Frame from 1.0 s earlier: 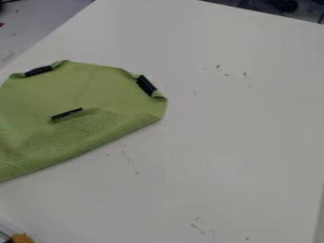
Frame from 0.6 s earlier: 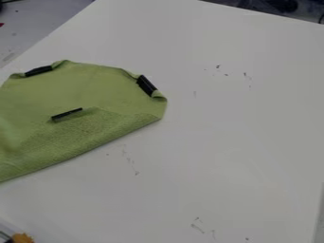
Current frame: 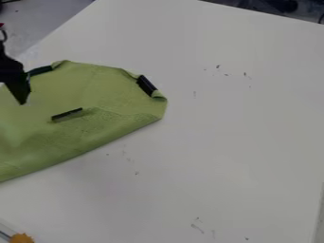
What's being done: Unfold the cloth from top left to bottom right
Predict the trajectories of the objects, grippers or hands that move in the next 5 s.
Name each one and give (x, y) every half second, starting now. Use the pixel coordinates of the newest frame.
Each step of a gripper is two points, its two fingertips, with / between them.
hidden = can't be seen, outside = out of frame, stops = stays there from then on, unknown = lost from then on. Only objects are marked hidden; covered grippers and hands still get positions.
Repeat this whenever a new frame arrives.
green cloth with black tape: (67, 114) (67, 114) (67, 114) (67, 114) (65, 115) (64, 116) (64, 118) (68, 119) (68, 120) (68, 119) (69, 123)
black robot gripper: (22, 105)/(0, 96) (62, 100)/(28, 92) (83, 105)/(51, 98) (93, 114)/(63, 107) (90, 114)/(67, 109) (84, 112)/(72, 108) (85, 112)/(78, 109) (91, 120)/(67, 116) (88, 127)/(64, 121) (79, 119)/(70, 117) (84, 129)/(78, 128)

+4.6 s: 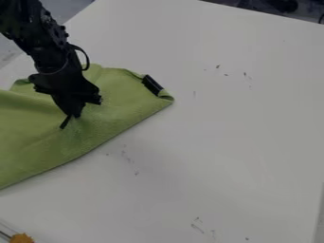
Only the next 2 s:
green cloth with black tape: (68, 119) (69, 124) (70, 129) (72, 132) (76, 134)
black robot gripper: (77, 117)/(71, 116) (86, 132)/(80, 130) (95, 147)/(88, 145) (110, 162)/(89, 162) (129, 178)/(85, 179)

